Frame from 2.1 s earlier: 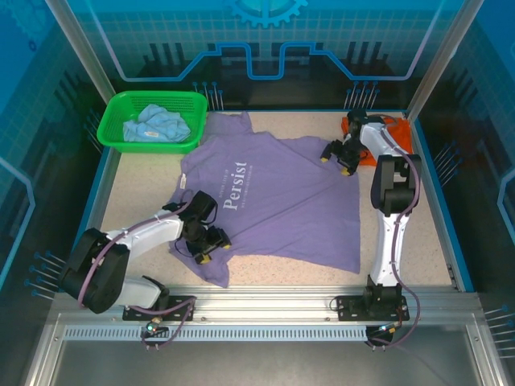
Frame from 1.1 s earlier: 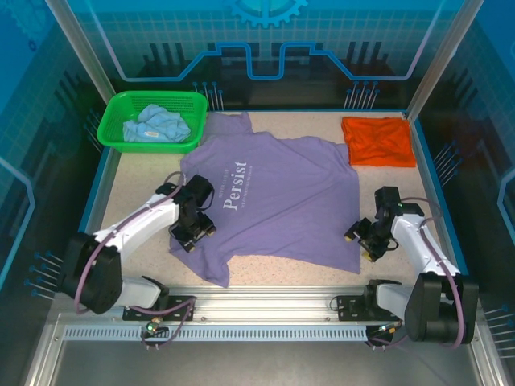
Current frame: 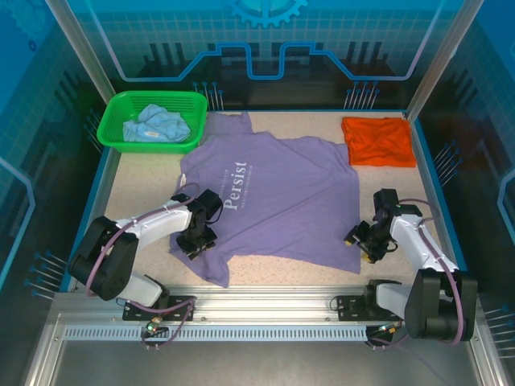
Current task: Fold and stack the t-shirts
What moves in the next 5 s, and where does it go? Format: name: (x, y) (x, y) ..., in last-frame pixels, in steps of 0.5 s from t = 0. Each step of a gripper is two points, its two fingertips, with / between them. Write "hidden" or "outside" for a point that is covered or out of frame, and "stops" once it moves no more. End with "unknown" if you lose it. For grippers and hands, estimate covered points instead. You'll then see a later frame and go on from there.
purple t-shirt: (262, 199) (262, 199) (262, 199) (262, 199) (263, 199) (264, 199) (265, 198) (265, 188) (265, 179) stops
robot's left gripper: (196, 256)/(205, 250) (201, 248)/(201, 248) (201, 243)/(201, 243) (201, 241)/(201, 241) (200, 240)/(200, 240) (193, 249)/(193, 249) (184, 272)/(184, 271) (198, 206)/(199, 205) (204, 170)/(204, 170) (196, 161)/(212, 150) (200, 190)/(203, 188)
robot's right gripper: (349, 244)/(361, 256) (354, 253)/(363, 263) (354, 265)/(360, 273) (350, 265)/(354, 275) (352, 271)/(354, 277) (357, 272)/(357, 272) (361, 266)/(361, 266) (360, 217)/(360, 217) (359, 206)/(359, 206) (356, 195)/(367, 206) (322, 205)/(333, 213)

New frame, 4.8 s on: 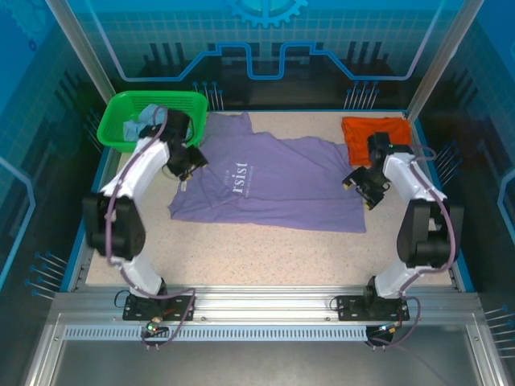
purple t-shirt: (265, 179) (263, 182) (261, 188) (264, 202) (262, 204) (260, 212) (258, 216) stops
robot's left gripper: (192, 175)/(203, 167) (208, 205)/(209, 204) (193, 233)/(197, 231) (188, 243)/(191, 241) (199, 232)/(200, 231) (195, 248)/(196, 247) (185, 271)/(188, 268) (196, 254)/(202, 247) (200, 255)/(207, 246) (200, 259)/(208, 251) (204, 255)/(206, 253)
robot's right gripper: (348, 190)/(362, 204) (304, 215)/(313, 220) (298, 229)/(311, 235) (294, 248)/(311, 254) (296, 243)/(314, 247) (298, 252)/(317, 255) (295, 260)/(315, 260) (294, 264)/(315, 265) stops

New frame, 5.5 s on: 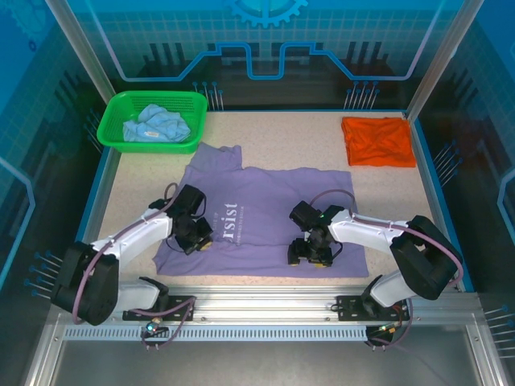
robot's left gripper: (208, 245)/(208, 245) (221, 226)/(221, 226) (231, 214)/(245, 214) (215, 217)/(221, 215) (202, 261)/(208, 257) (193, 274)/(201, 269) (201, 206)/(218, 194) (201, 181)/(219, 166) (187, 201)/(207, 184) (185, 207)/(205, 191) (183, 210)/(203, 194)
robot's right gripper: (295, 264)/(315, 265) (295, 264)/(315, 265) (294, 264)/(315, 265) (302, 262)/(322, 264) (306, 261)/(326, 266) (306, 264)/(326, 271) (298, 228)/(322, 237) (250, 130)/(267, 135) (249, 141)/(259, 145) (236, 151)/(246, 154) (241, 153)/(242, 153)

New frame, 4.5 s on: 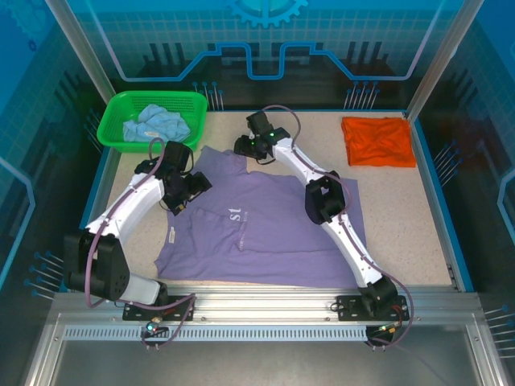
robot's left gripper: (185, 207)/(205, 191) (183, 210)/(203, 194) (192, 201)/(210, 183) (205, 189)/(210, 165) (198, 186)/(207, 164) (218, 176)/(233, 160) (219, 165)/(232, 159) (217, 173)/(229, 169) (216, 178)/(225, 175) (221, 177)/(225, 175) (222, 175)/(222, 175)
robot's right gripper: (236, 151)/(246, 154) (241, 153)/(242, 153) (238, 150)/(238, 150) (222, 182)/(222, 182) (229, 216)/(236, 210) (250, 186)/(262, 183) (294, 187)/(307, 189) (298, 186)/(310, 189) (298, 187)/(310, 190) (298, 188)/(310, 191) (338, 178)/(349, 184)

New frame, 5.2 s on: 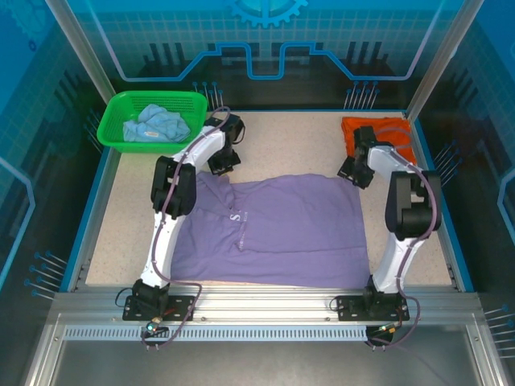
purple t-shirt: (264, 232) (264, 231) (263, 232) (263, 233) (262, 234) (262, 234) (262, 234) (262, 230) (262, 222) stops
robot's left gripper: (223, 174)/(223, 174) (226, 168)/(226, 168) (220, 174)/(221, 174) (213, 190)/(213, 190) (212, 197)/(212, 197) (213, 197)/(213, 196) (213, 196)/(213, 196) (217, 162)/(217, 162) (217, 140)/(217, 140) (216, 129)/(216, 129) (209, 141)/(210, 141)
robot's right gripper: (344, 177)/(356, 184) (348, 173)/(358, 179) (351, 181)/(351, 181) (332, 190)/(332, 190) (315, 210)/(327, 209) (319, 215)/(330, 219) (317, 219)/(321, 221) (330, 187)/(330, 187) (333, 160)/(333, 160) (350, 162)/(350, 162) (348, 165)/(348, 165)

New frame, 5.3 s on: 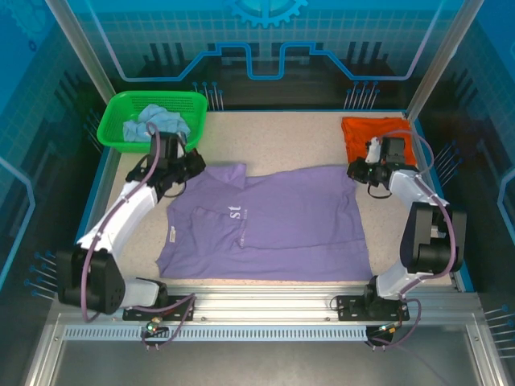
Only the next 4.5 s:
purple t-shirt: (265, 225) (265, 233) (265, 236) (265, 237) (265, 237) (265, 237) (265, 237) (262, 234) stops
robot's left gripper: (202, 163)/(202, 162) (183, 208)/(183, 208) (178, 230)/(179, 229) (170, 233)/(173, 228) (175, 206)/(178, 203) (176, 199)/(188, 190) (183, 196)/(189, 191) (174, 191)/(175, 191) (158, 184)/(171, 174) (199, 200)/(208, 195)
robot's right gripper: (349, 171)/(349, 171) (356, 191)/(356, 191) (357, 199)/(357, 199) (359, 200)/(364, 203) (350, 186)/(355, 189) (337, 198)/(342, 201) (337, 195)/(342, 198) (346, 196)/(351, 200) (351, 181)/(359, 188) (281, 198)/(291, 200)

